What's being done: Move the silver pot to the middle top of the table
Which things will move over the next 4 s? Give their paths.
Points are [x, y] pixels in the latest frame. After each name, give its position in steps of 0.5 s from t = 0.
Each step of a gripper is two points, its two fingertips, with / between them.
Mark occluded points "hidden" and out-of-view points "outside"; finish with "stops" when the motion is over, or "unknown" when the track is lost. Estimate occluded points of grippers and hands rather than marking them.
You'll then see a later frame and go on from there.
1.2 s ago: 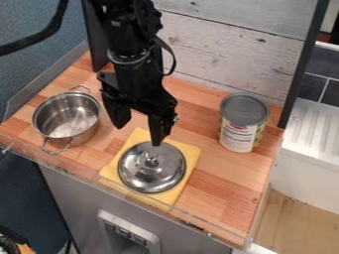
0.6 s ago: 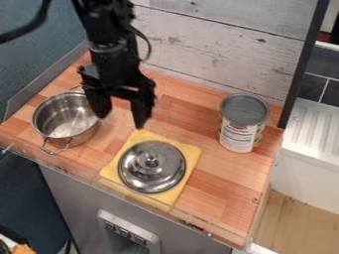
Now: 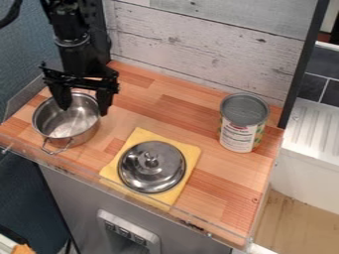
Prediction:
silver pot: [67, 119] [67, 119] [67, 119] [67, 119] [91, 114] [122, 108] [153, 101] [158, 99] [162, 98]
black robot gripper: [65, 109]/[103, 115] [65, 104]/[101, 108] [74, 117]/[109, 121] [86, 126]/[108, 131] [113, 120]/[128, 125] [144, 112]/[154, 116] [174, 103]/[180, 108] [181, 105]/[187, 109] [185, 106]/[192, 109]

